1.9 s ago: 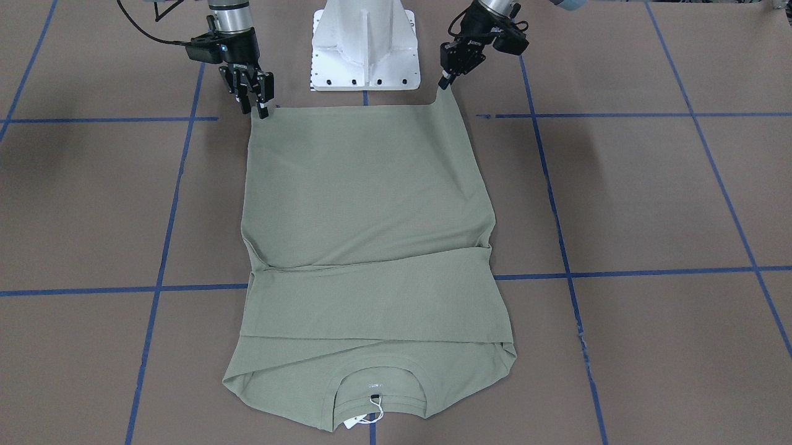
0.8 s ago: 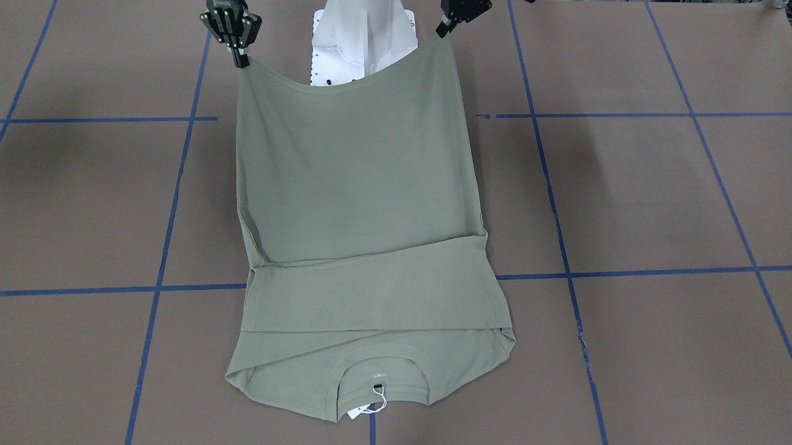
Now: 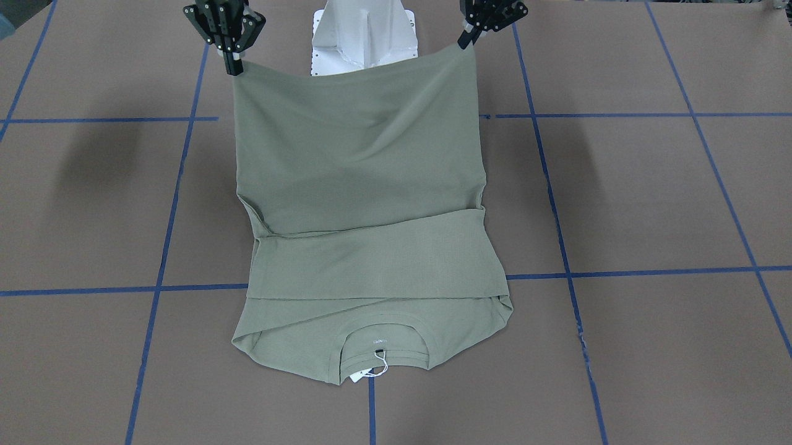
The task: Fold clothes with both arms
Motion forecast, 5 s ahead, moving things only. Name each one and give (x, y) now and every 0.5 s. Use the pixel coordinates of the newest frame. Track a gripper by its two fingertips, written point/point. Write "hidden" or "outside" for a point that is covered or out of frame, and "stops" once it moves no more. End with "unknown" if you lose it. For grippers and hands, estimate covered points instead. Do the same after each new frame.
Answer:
olive green shirt: (366, 214) (370, 245) (373, 268) (373, 274) (374, 278) stops
robot's left gripper: (461, 46)/(460, 45) (490, 124)/(488, 124) (502, 187)/(500, 187) (502, 258)/(501, 258) (517, 298)/(515, 298) (519, 314)/(517, 315) (526, 311)/(499, 310) (536, 253)/(492, 245) (514, 216)/(484, 212) (495, 205)/(471, 203) (488, 201)/(466, 200)
robot's right gripper: (238, 76)/(236, 75) (242, 138)/(240, 138) (232, 206)/(230, 205) (237, 293)/(235, 293) (232, 330)/(230, 329) (230, 335)/(227, 334) (253, 341)/(224, 330) (260, 314)/(209, 303) stops

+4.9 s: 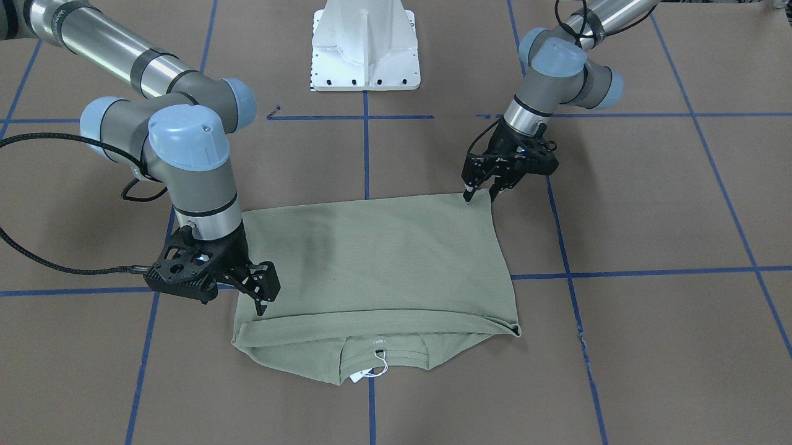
olive green shirt: (374, 282) (374, 282) (400, 286) (444, 304) (492, 326) stops
robot's left gripper: (488, 201)/(466, 199) (478, 202)/(477, 202) (524, 227)/(523, 226) (618, 311)/(617, 311) (638, 398)/(637, 398) (674, 401)/(636, 395) (688, 363)/(631, 350) (684, 360)/(629, 346) stops
robot's right gripper: (261, 311)/(210, 300) (262, 310)/(211, 300) (261, 310)/(210, 300) (264, 308)/(214, 298) (276, 299)/(226, 290) (319, 286)/(272, 275) (391, 287)/(354, 269) (392, 277)/(368, 264) (389, 270)/(368, 258) (384, 268)/(369, 259) (378, 262)/(377, 262)

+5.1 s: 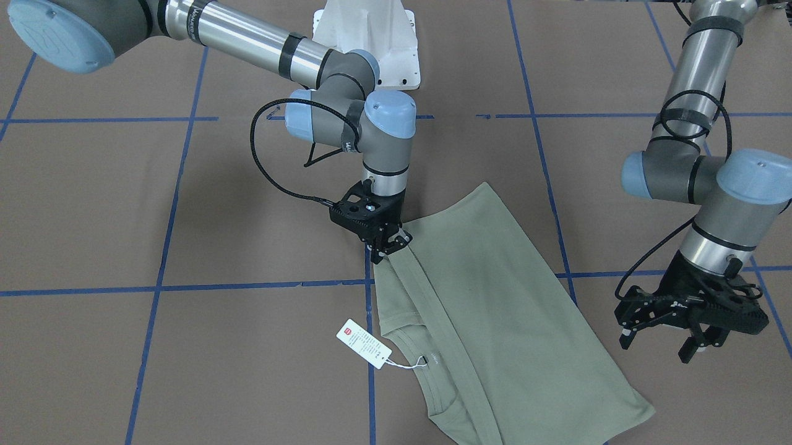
olive green shirt: (497, 329) (460, 298) (424, 267) (396, 244) stops
robot's left gripper: (680, 358)/(624, 345) (679, 358)/(624, 345) (678, 358)/(623, 345) (678, 358)/(623, 345) (676, 357)/(621, 344) (674, 357)/(619, 344) (667, 354)/(613, 342) (655, 351)/(603, 338) stops
robot's right gripper: (376, 261)/(376, 261) (345, 223)/(345, 223) (320, 145)/(319, 145) (321, 131)/(317, 130) (338, 146)/(299, 144) (362, 190)/(319, 188) (368, 211)/(331, 210) (361, 212)/(333, 212) (355, 213)/(337, 214) (351, 214)/(340, 214) (339, 212)/(339, 212)

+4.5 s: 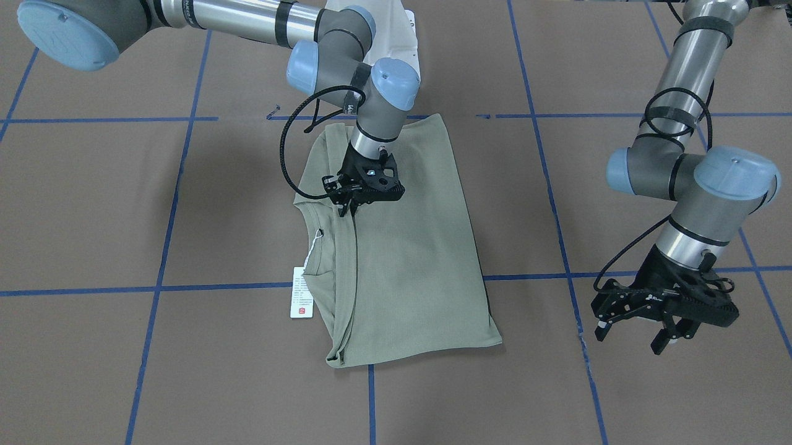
robot's left gripper: (652, 350)/(600, 337) (651, 350)/(599, 337) (651, 350)/(599, 337) (650, 347)/(598, 335) (648, 347)/(597, 333) (644, 344)/(593, 330) (642, 342)/(591, 328) (638, 338)/(589, 324) (595, 276)/(553, 262) (545, 183)/(511, 170) (490, 140)/(465, 137)
robot's right gripper: (350, 214)/(341, 214) (338, 212)/(338, 212) (302, 210)/(300, 210) (326, 204)/(291, 205) (350, 170)/(308, 169) (332, 162)/(293, 158) (298, 160)/(257, 155) (292, 154)/(248, 152) (308, 138)/(263, 142) (287, 139)/(249, 142) (285, 141)/(251, 141)

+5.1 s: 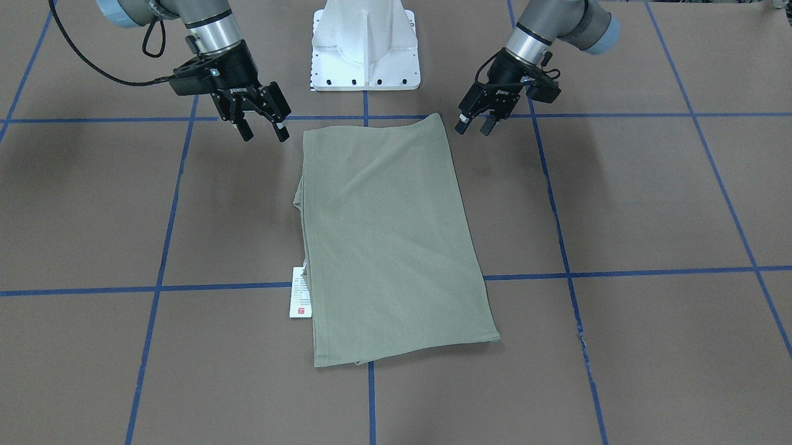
robot's left gripper: (484, 136)/(460, 134) (452, 123)/(429, 125) (446, 120)/(425, 123) (444, 121)/(423, 124) (440, 124)/(421, 127) (430, 128)/(429, 128) stops
robot's right gripper: (285, 141)/(252, 141) (286, 141)/(253, 141) (287, 141)/(254, 141) (287, 141)/(254, 141) (288, 140)/(255, 140) (292, 139)/(260, 138) (315, 127)/(290, 119) (327, 128)/(303, 118) (333, 134)/(308, 123) (335, 143)/(312, 133) (339, 145)/(317, 135)

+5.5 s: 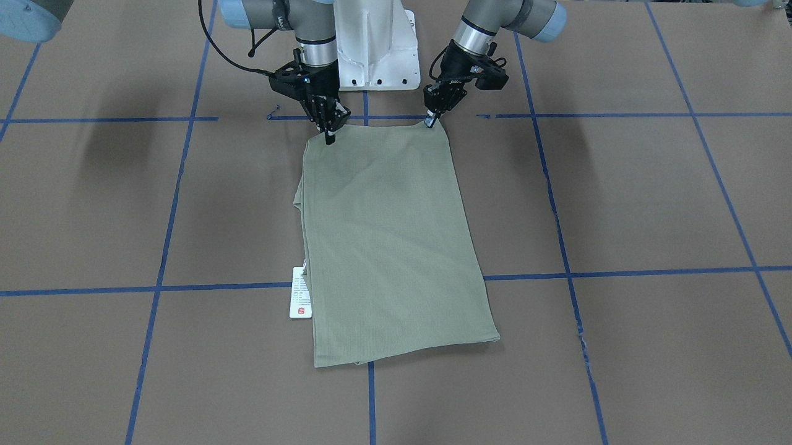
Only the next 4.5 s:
olive green shirt: (391, 244) (389, 231) (388, 219) (387, 207) (386, 195) (387, 194) (388, 200) (389, 204) stops
robot's left gripper: (429, 127)/(428, 127) (428, 126)/(427, 126) (419, 75)/(418, 75) (428, 27)/(427, 27) (422, 90)/(420, 90) (441, 155)/(439, 155) (446, 191)/(445, 191) (457, 204)/(456, 204) (468, 203)/(447, 205) (484, 199)/(441, 196)
robot's right gripper: (332, 144)/(325, 141) (330, 144)/(328, 143) (321, 101)/(319, 100) (307, 62)/(305, 61) (329, 127)/(326, 126) (335, 176)/(332, 175) (347, 216)/(345, 215) (342, 231)/(340, 229) (356, 239)/(339, 232) (375, 208)/(334, 197)

